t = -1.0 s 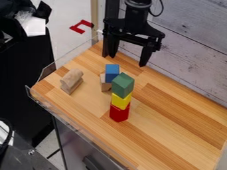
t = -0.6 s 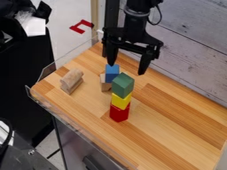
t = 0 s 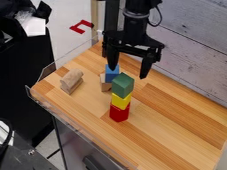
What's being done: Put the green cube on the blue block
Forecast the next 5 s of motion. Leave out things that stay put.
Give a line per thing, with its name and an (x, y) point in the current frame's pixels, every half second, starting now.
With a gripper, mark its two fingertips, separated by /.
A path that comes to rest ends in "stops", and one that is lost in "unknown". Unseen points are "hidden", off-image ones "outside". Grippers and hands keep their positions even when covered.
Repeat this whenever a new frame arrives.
green cube: (123, 85) (123, 85) (123, 85) (123, 85) (124, 85) (124, 81) (117, 62) (114, 65) (113, 67) (112, 65) (111, 64)
black robot gripper: (112, 70)/(143, 78) (107, 78)/(135, 89) (108, 80)/(134, 93) (108, 83)/(133, 97) (111, 85)/(132, 97) (112, 83)/(131, 91) (106, 66)/(127, 70) (104, 68)/(124, 71) (103, 70)/(123, 72) (102, 69)/(122, 71) (101, 67)/(121, 70)

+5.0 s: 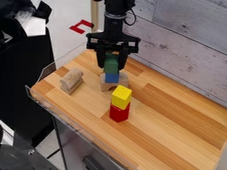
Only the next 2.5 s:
black robot gripper: (101, 67)/(121, 70) (101, 67)/(123, 69) (100, 70)/(127, 71) (98, 51)/(127, 51) (111, 52)/(142, 60) (126, 62)/(158, 77)

